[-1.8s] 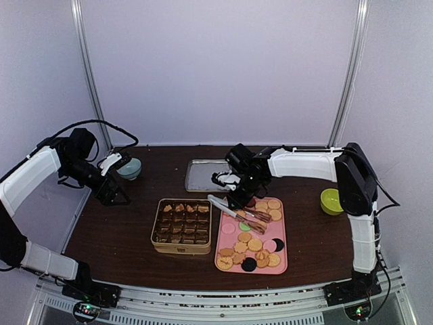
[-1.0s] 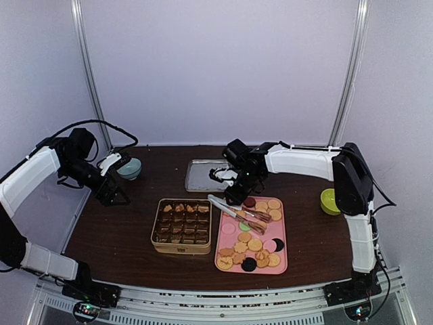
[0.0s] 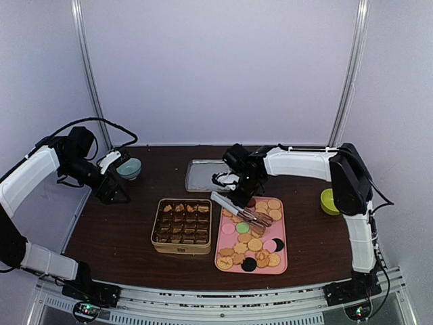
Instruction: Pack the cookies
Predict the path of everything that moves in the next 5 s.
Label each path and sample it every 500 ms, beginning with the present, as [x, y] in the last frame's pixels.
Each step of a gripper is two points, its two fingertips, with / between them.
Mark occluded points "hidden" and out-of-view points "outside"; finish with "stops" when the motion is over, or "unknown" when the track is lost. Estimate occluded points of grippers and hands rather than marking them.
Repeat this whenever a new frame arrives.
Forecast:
white-handled metal tongs: [242, 211] [245, 176] [214, 150] [199, 139] [196, 139] [193, 141] [193, 147] [194, 154] [193, 159] [191, 162] [190, 163]
robot's left gripper: [121, 187]/[130, 200] [152, 185]/[158, 197] [187, 161]/[184, 164] [187, 167]/[180, 168] [184, 169]/[183, 169] [181, 177]/[180, 177] [178, 181]/[178, 181] [176, 187]/[175, 188] [172, 192]/[172, 192] [169, 196]/[169, 197] [169, 198]/[169, 198]
robot's right gripper: [236, 203]/[237, 203] [241, 163]/[241, 163] [216, 127]/[217, 127] [208, 116]/[208, 116] [202, 119]/[203, 119] [215, 124]/[229, 123] [208, 145]/[221, 135] [213, 137]/[222, 136] [202, 144]/[211, 138] [192, 149]/[197, 144] [195, 151]/[197, 148]

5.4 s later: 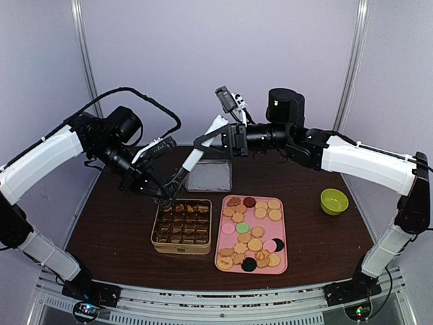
white-handled metal tongs: [190, 162] [202, 167] [221, 172] [264, 185] [272, 197] [269, 202] [266, 206] [254, 193] [230, 174] [204, 175] [205, 178]
round tan cookie: [257, 232] [257, 232] [257, 232] [257, 232] [257, 232] [257, 232] [257, 232] [247, 219] [225, 200] [204, 201] [204, 207]
robot's left gripper: [169, 196]/[169, 197] [169, 196]/[168, 197] [162, 184]/[162, 204] [132, 179]/[139, 194] [130, 179]/[138, 196] [129, 179]/[137, 195] [128, 178]/[136, 195] [127, 178]/[136, 195] [119, 180]/[130, 196] [118, 183]/[129, 199] [118, 184]/[129, 199]
robot's right gripper: [195, 145]/[196, 143] [195, 148]/[197, 146] [222, 160]/[225, 158] [264, 181]/[269, 179] [267, 190]/[275, 186] [264, 197]/[274, 192] [261, 196]/[267, 193] [262, 186]/[268, 184] [217, 159]/[223, 156] [200, 168]/[205, 164] [198, 170]/[205, 165]

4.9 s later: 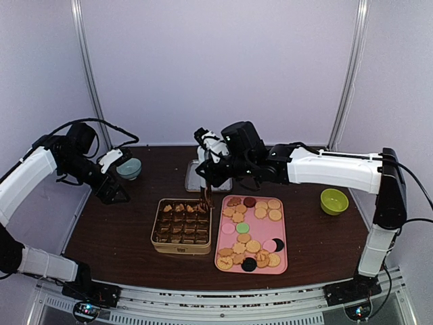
white-handled metal tongs: [204, 178] [213, 180] [247, 200] [250, 208] [249, 208] [249, 210] [250, 209] [250, 205] [249, 203] [249, 200] [253, 201]
robot's right gripper: [198, 170]/[205, 165] [206, 168]/[213, 163] [243, 194]/[251, 189] [244, 196]/[253, 191] [244, 200]/[253, 195] [244, 205]/[252, 200] [246, 207]/[253, 203] [246, 194]/[253, 190] [242, 195]/[253, 190] [244, 193]/[253, 189] [253, 194]/[263, 192]

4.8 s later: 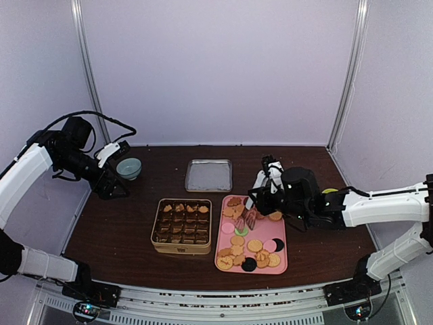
white-handled metal tongs: [252, 200] [255, 202] [254, 204] [248, 207] [223, 198] [185, 179] [164, 184] [161, 188] [160, 189] [159, 195] [166, 193]
round green cookie: [241, 231] [241, 231] [241, 231] [241, 231] [219, 228] [175, 225] [161, 224] [161, 226] [161, 226] [161, 227] [166, 225]
robot's left gripper: [119, 178]/[129, 194] [119, 178]/[129, 193] [119, 175]/[128, 192] [119, 175]/[129, 192] [119, 175]/[128, 192] [110, 185]/[121, 199] [105, 192]/[117, 205] stops
robot's right gripper: [248, 193]/[258, 191] [255, 195]/[264, 193] [250, 195]/[260, 193] [240, 203]/[250, 199] [241, 194]/[251, 189] [188, 161]/[198, 156] [154, 184]/[162, 178] [155, 181]/[164, 175] [153, 183]/[160, 179] [153, 188]/[158, 184] [152, 191]/[157, 187]

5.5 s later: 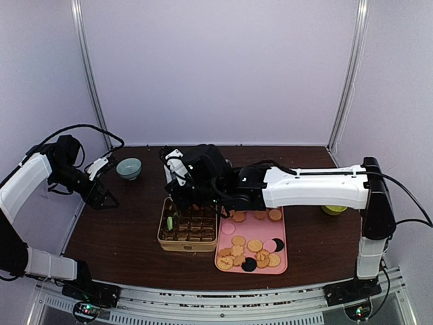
white-handled metal tongs: [173, 192] [169, 193] [165, 195] [163, 194] [162, 192] [164, 196] [195, 198] [231, 201] [238, 210] [239, 213] [225, 196]
round tan cookie: [238, 240] [238, 240] [238, 240] [238, 240] [238, 240] [238, 240] [238, 240] [238, 240] [239, 240] [240, 240] [223, 222]
robot's right gripper: [167, 187]/[173, 183] [162, 186]/[171, 180] [158, 193]/[167, 186] [157, 186]/[163, 182] [156, 186]/[162, 182] [155, 193]/[166, 185] [184, 178]/[195, 172] [228, 197]/[238, 192] [232, 202]/[243, 197] [235, 208]/[246, 203] [232, 188]/[242, 184]

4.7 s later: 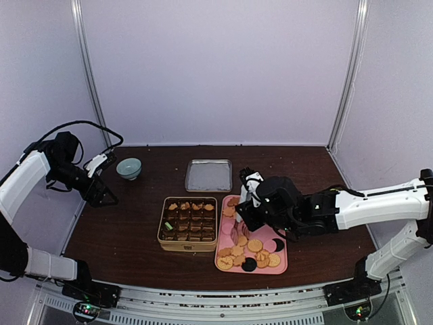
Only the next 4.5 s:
white-handled metal tongs: [240, 215] [211, 178] [169, 185] [161, 191] [150, 196] stops
round tan cookie: [240, 240] [207, 206] [170, 212] [166, 216] [164, 216] stops
robot's left gripper: [107, 189]/[117, 202] [107, 188]/[117, 201] [106, 188]/[117, 201] [106, 188]/[117, 202] [108, 190]/[118, 203] [127, 189]/[139, 197] [138, 190]/[146, 201] [138, 190]/[143, 205] [131, 190]/[136, 205] [129, 192]/[133, 207]
robot's right gripper: [237, 207]/[246, 203] [213, 167]/[223, 163] [164, 176]/[173, 171] [155, 176]/[167, 169] [157, 174]/[165, 170] [178, 173]/[186, 169] [167, 178]/[176, 172] [149, 192]/[156, 186] [154, 195]/[160, 190] [156, 191]/[156, 191]

